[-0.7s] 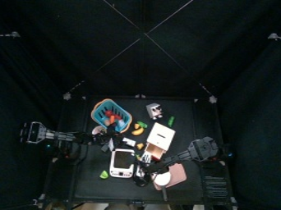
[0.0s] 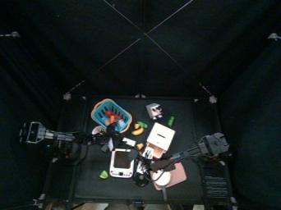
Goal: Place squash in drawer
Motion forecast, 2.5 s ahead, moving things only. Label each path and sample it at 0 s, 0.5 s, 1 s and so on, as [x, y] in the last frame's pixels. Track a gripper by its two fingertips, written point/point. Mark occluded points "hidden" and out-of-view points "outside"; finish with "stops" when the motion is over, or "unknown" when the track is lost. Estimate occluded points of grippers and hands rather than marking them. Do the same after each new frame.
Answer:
small wooden drawer: [155, 149] [158, 143] [159, 140] stops
right gripper: [149, 149]/[153, 150] [156, 145]/[160, 147] [158, 143]/[162, 145] [158, 143]/[162, 145] [159, 142]/[162, 144] [160, 142]/[164, 143]

